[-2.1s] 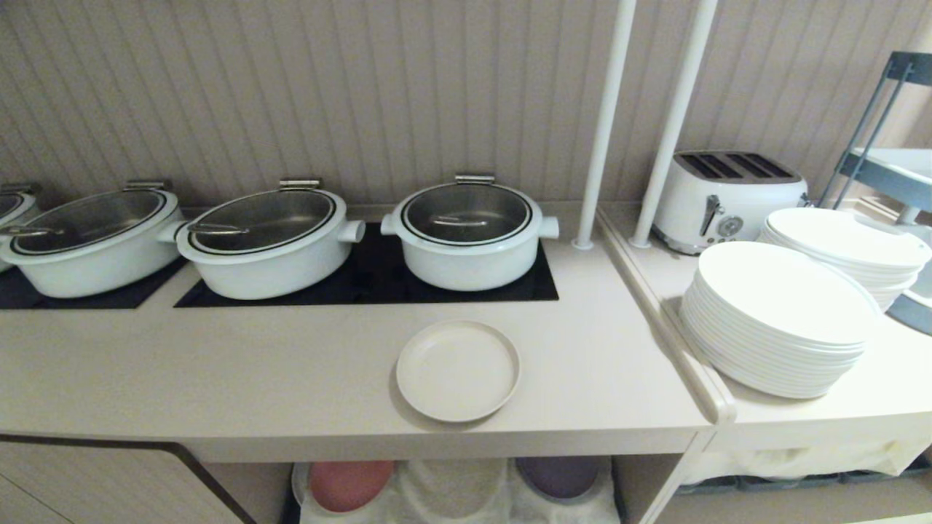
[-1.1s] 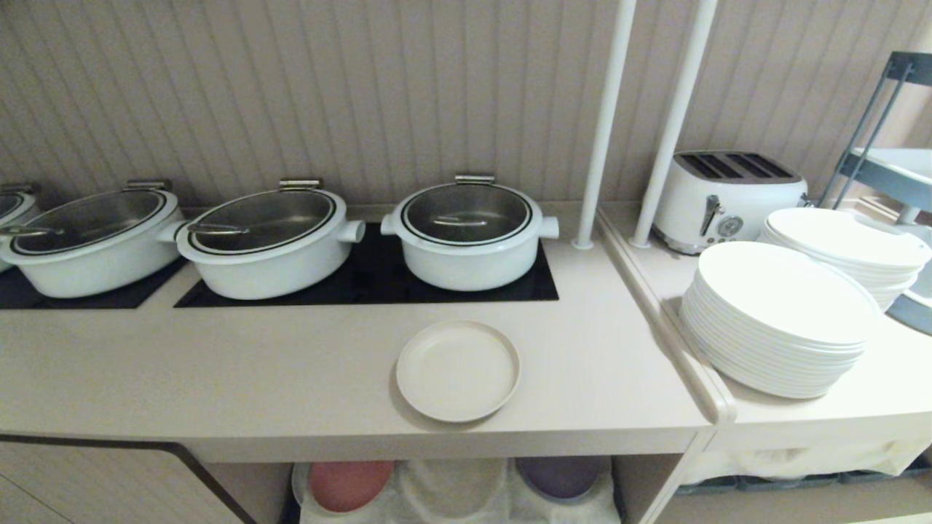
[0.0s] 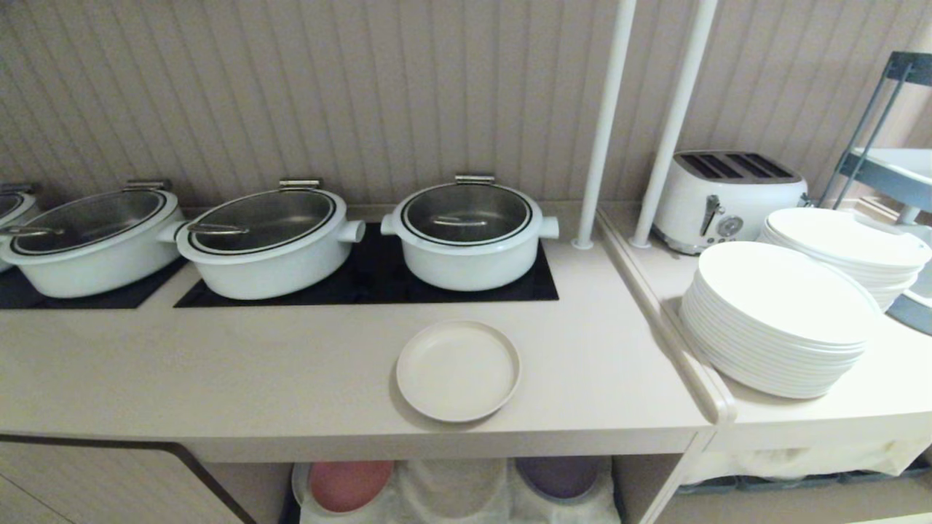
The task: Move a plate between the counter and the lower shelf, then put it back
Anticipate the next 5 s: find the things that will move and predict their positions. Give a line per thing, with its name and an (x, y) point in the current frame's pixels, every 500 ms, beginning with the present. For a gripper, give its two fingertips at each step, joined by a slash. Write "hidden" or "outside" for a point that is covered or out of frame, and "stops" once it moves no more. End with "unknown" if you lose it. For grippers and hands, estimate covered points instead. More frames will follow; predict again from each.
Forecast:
cream plate: (459, 373) (416, 373) (383, 373) stops
robot's left gripper: outside outside outside outside outside outside (66, 465)/(69, 466) (139, 428)/(142, 428) (228, 408)/(231, 408) (307, 359)/(309, 359) (328, 369)/(338, 368)

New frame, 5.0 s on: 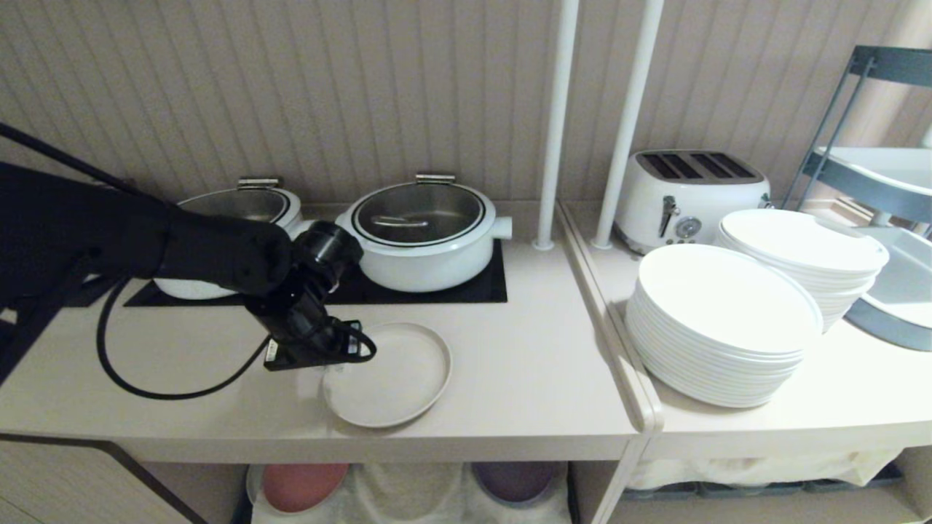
cream plate: (389, 376) (389, 376) (389, 376) (389, 376) (388, 375) (386, 373) (385, 371) (392, 370) (391, 379) (386, 393) (380, 408)
robot's left gripper: (328, 369)/(338, 368) (318, 363)/(364, 354) (308, 369)/(368, 357) (297, 379)/(362, 367) (299, 390)/(365, 378) (301, 392)/(367, 381) (321, 383)/(355, 377) (335, 381)/(342, 379) (332, 380)/(338, 379) (320, 402)/(325, 401) (308, 418)/(312, 417)

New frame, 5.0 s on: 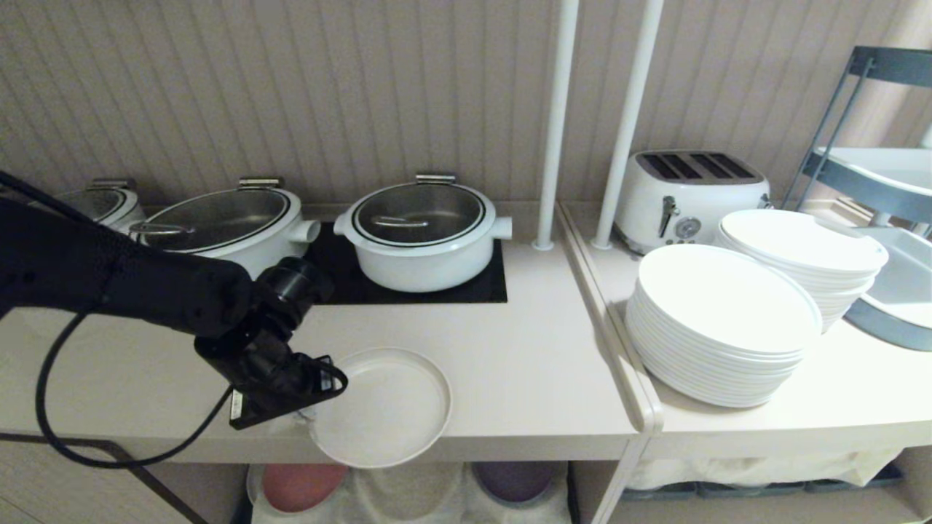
cream plate: (380, 408) (382, 418) (386, 416) (364, 438) (327, 491) (300, 523) (286, 523) (287, 523) stops
robot's left gripper: (308, 418)/(312, 417) (307, 427)/(311, 425) (310, 428)/(313, 426) (281, 448)/(286, 446) outside outside outside outside outside stops

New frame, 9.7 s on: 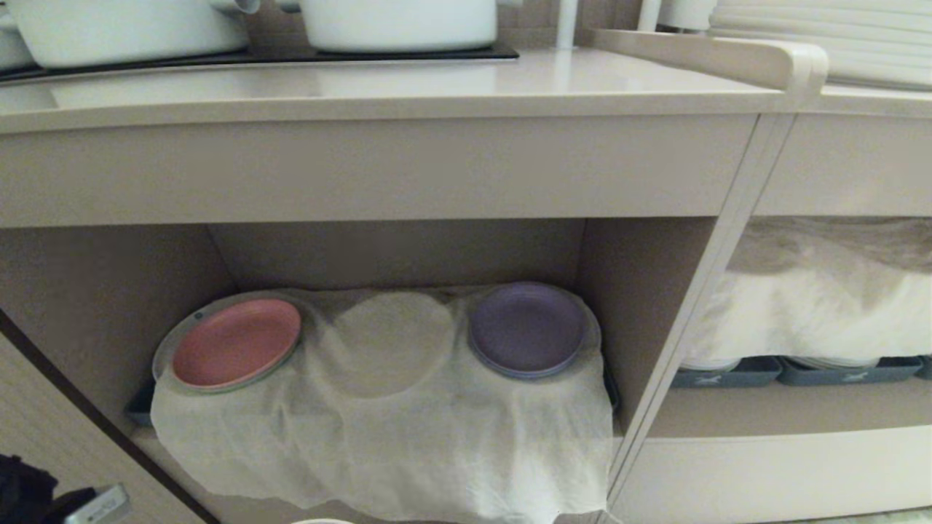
cream plate: (299, 523) (319, 523) (331, 500) (341, 471) (351, 441) (363, 406) (376, 370) (381, 369) (384, 358) (385, 347) (384, 344)
robot's left gripper: outside outside outside (251, 516)/(255, 513) (270, 484)/(274, 480) (287, 446)/(290, 443) (310, 415)/(313, 412) (319, 413)/(322, 410) (326, 403)/(329, 400) (329, 388)/(331, 385) (332, 382)/(335, 380)

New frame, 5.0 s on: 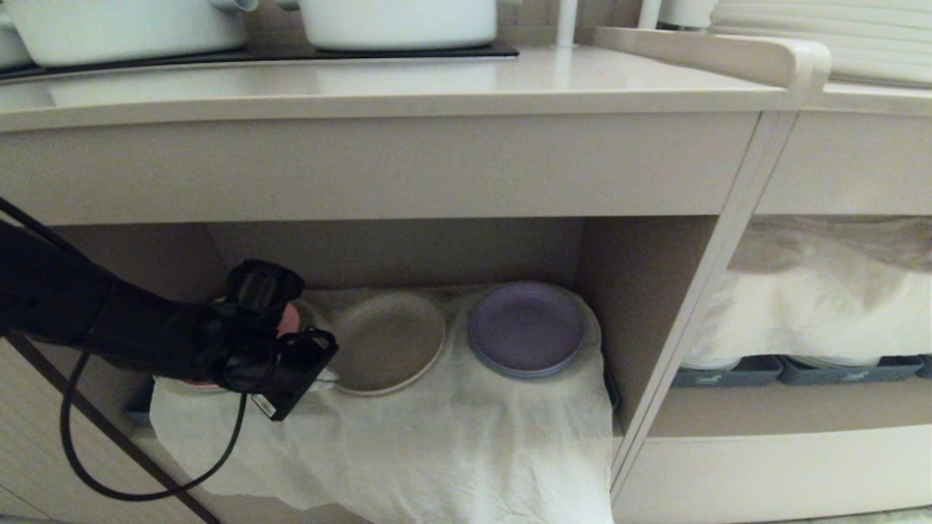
robot's left gripper: (332, 382)/(335, 380) (335, 384)/(337, 381) (336, 385)/(338, 382) (336, 386)/(338, 383) (336, 386)/(338, 383) (331, 392)/(342, 378) (320, 406)/(351, 365) (310, 414)/(350, 362) (301, 422)/(345, 364) (287, 438)/(336, 375) (272, 451)/(325, 382)

